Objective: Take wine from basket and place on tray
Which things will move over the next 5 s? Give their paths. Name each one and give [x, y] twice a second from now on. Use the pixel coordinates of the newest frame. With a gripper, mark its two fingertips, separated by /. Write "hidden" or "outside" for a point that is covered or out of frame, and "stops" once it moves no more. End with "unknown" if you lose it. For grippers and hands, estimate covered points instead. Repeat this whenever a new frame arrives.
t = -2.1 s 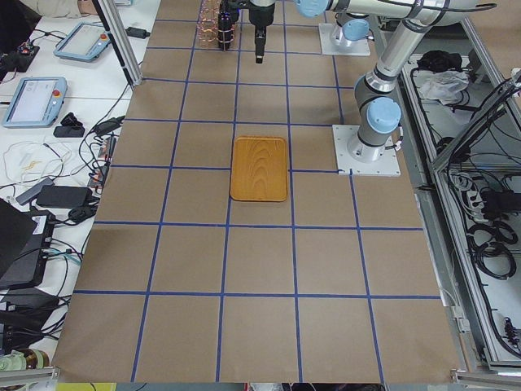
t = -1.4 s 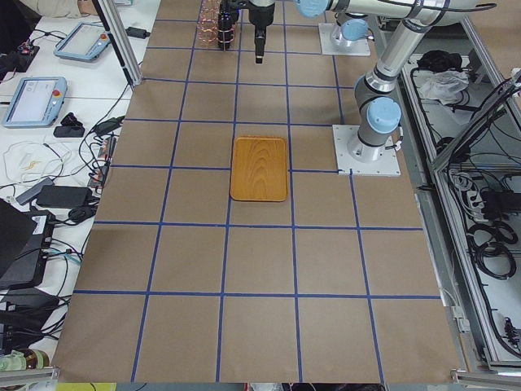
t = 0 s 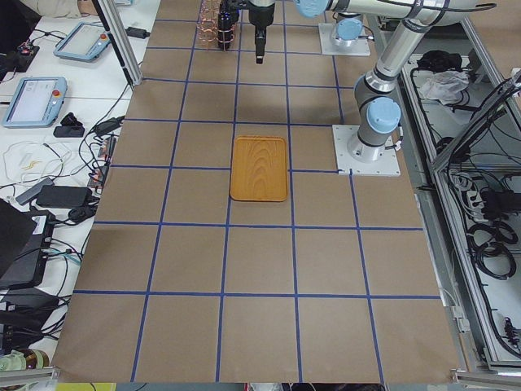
robot's left gripper: [260, 63]/[260, 47] [260, 63]/[260, 47] [259, 63]/[260, 47] [259, 63]/[260, 47] [260, 63]/[260, 47] [259, 63]/[260, 47] [259, 64]/[259, 47] [258, 65]/[258, 48] [256, 72]/[254, 55] [256, 79]/[252, 61] [256, 80]/[252, 62]
robot's right gripper: outside outside outside outside outside outside outside outside [257, 11]/[259, 7] [255, 43]/[258, 39] [258, 60]/[261, 56]

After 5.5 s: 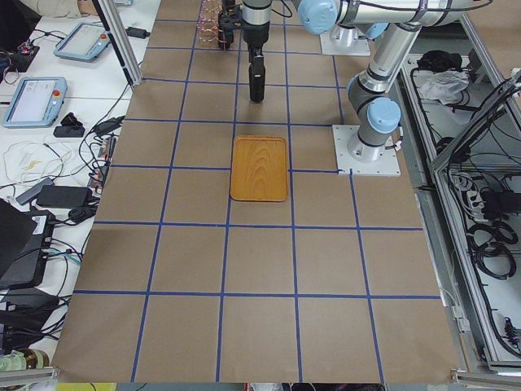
robot's left gripper: [257, 81]/[252, 63] [261, 81]/[257, 64] [261, 82]/[257, 65] [259, 81]/[255, 63] [256, 69]/[256, 52] [252, 53]/[256, 38] [252, 53]/[258, 39] [252, 63]/[258, 49] [255, 64]/[260, 51] [258, 66]/[263, 54] [259, 64]/[262, 59]
robot's right gripper: [258, 62]/[260, 57] [257, 64]/[260, 59] [249, 62]/[255, 52] [244, 36]/[250, 25] outside outside outside outside stops

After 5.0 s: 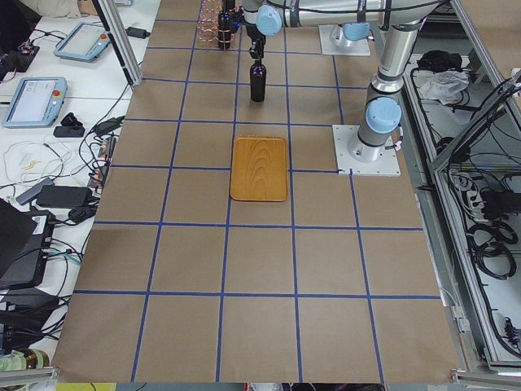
dark wine bottle: [258, 79] [251, 86] [244, 93] [243, 110] [249, 134] [253, 144] [257, 148] [260, 151] stops
robot's left gripper: [259, 64]/[262, 59] [257, 62]/[259, 56] [246, 68]/[249, 63] [242, 92]/[246, 86] [250, 118]/[253, 112] [254, 130]/[256, 123] [256, 134]/[258, 127] [256, 136]/[260, 122] [250, 121]/[251, 102] [244, 85]/[245, 68] [248, 61]/[251, 45]

